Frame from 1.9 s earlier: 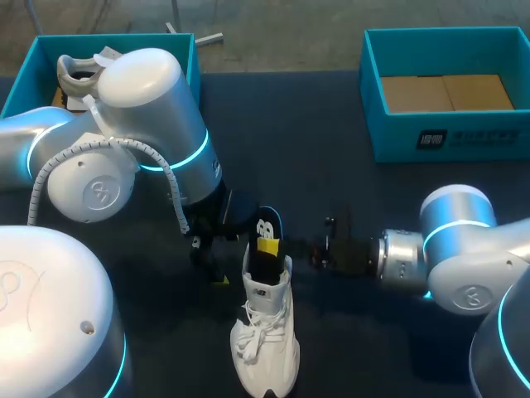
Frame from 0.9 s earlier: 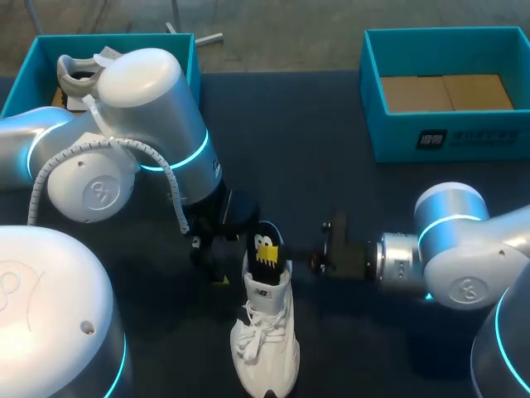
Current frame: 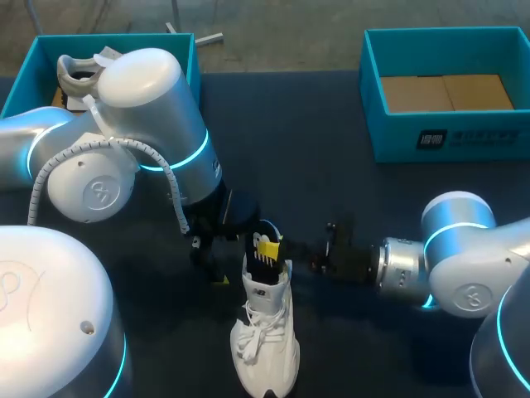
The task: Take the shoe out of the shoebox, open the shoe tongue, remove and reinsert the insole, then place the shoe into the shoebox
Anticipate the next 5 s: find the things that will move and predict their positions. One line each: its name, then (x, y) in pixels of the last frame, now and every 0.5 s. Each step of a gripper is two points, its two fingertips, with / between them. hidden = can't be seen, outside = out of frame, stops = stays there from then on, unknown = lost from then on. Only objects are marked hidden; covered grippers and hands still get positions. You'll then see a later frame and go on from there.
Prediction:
black insole: (266, 290) (266, 292) (265, 299) (265, 300) stops
robot's left gripper: (232, 241)/(224, 281) (232, 241)/(224, 281) (232, 241)/(224, 281) (232, 241)/(224, 281) (232, 241)/(224, 281) (232, 241)/(224, 281) (232, 241)/(224, 281) (233, 241)/(225, 280) (224, 228)/(212, 266) (205, 210)/(189, 247) (182, 198)/(153, 232)
robot's right gripper: (257, 246)/(260, 242) (262, 239)/(263, 239) (261, 252)/(262, 252) (259, 244)/(264, 239) (265, 242)/(265, 242) (262, 245)/(262, 245) (260, 239)/(265, 233) (274, 241)/(281, 232) (299, 232)/(307, 227) (320, 221)/(321, 221) (326, 215)/(326, 215)

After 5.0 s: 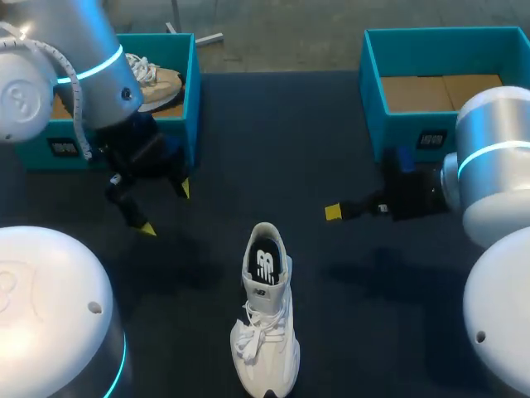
robot's left gripper: (182, 198)/(153, 232) (175, 190)/(143, 222) (152, 167)/(116, 194) (152, 162)/(116, 189) stops
robot's right gripper: (326, 215)/(326, 215) (324, 215)/(324, 215) (319, 216)/(319, 216) (304, 207)/(304, 207) (298, 207)/(298, 207) (288, 218)/(288, 218) (284, 224)/(284, 224) (268, 238)/(268, 238) (266, 254)/(266, 254) (268, 260)/(268, 260) (277, 262)/(277, 262)

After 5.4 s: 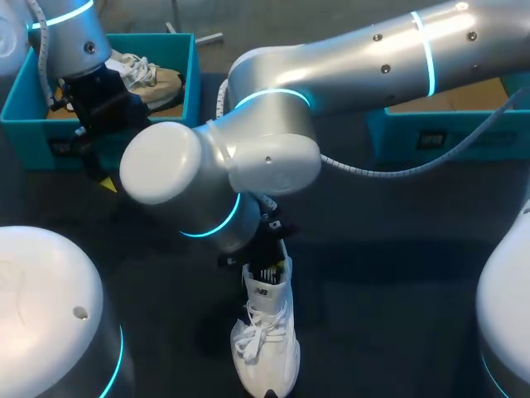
robot's right gripper: (278, 265)/(278, 265) (277, 267)/(277, 267) (276, 260)/(276, 260) (273, 271)/(273, 271) (279, 260)/(279, 260) (281, 264)/(281, 264) (280, 272)/(280, 272) (276, 268)/(276, 268) (263, 265)/(263, 265) (268, 271)/(268, 271) (267, 274)/(267, 274)

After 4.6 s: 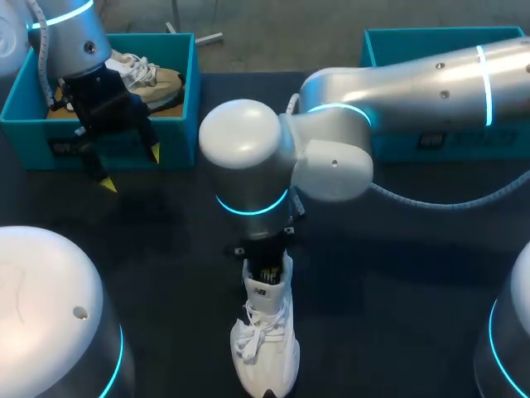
robot's right gripper: (271, 270)/(271, 270) (266, 278)/(266, 278) (265, 272)/(265, 272) (272, 270)/(272, 270) (259, 279)/(274, 279) (246, 283)/(279, 282) (237, 287)/(286, 284) (236, 289)/(285, 285) (235, 297)/(286, 289) (235, 320)/(288, 307) (236, 337)/(277, 325)

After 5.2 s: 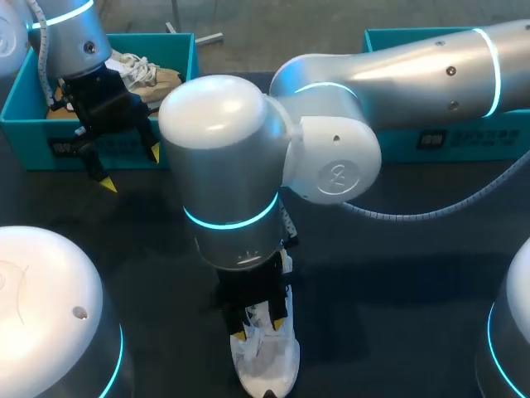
robot's right gripper: (245, 337)/(271, 328) (255, 311)/(279, 303) (259, 288)/(281, 285) (264, 285)/(282, 282) (257, 292)/(271, 289) (261, 284)/(271, 283) (261, 261)/(275, 259) (244, 246)/(291, 237) (261, 232)/(304, 205) (276, 237)/(301, 200) (272, 240)/(281, 201)

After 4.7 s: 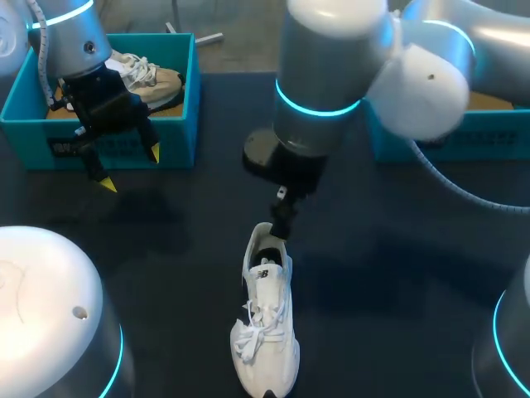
white sneaker: (266, 315) (266, 315) (266, 315) (266, 315) (266, 315) (266, 315) (272, 310) (280, 298) (289, 277) (304, 250) (320, 222)
black insole: (266, 311) (266, 311) (266, 311) (266, 311) (266, 311) (266, 311) (272, 306) (280, 294) (289, 274) (304, 246) (320, 218)
robot's right gripper: (282, 239)/(298, 201) (267, 242)/(275, 203) (270, 245)/(273, 206) (275, 249)/(277, 211) (269, 251)/(272, 214) (271, 256)/(273, 220) (272, 247)/(274, 232) (273, 240)/(273, 235) (286, 206)/(286, 202) (308, 162)/(308, 157) (310, 159)/(310, 154)

